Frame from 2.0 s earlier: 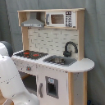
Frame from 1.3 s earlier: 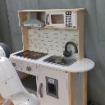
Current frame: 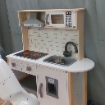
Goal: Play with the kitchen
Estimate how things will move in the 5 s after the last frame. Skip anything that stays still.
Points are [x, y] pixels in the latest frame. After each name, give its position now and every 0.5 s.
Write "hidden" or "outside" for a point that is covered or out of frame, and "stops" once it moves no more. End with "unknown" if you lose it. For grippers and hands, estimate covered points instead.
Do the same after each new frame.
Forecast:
white toy oven door with window: [3, 91] [3, 91] [3, 91] [3, 91] [3, 91] [3, 91] [4, 91] [5, 92] [9, 92] [12, 92] [14, 92]

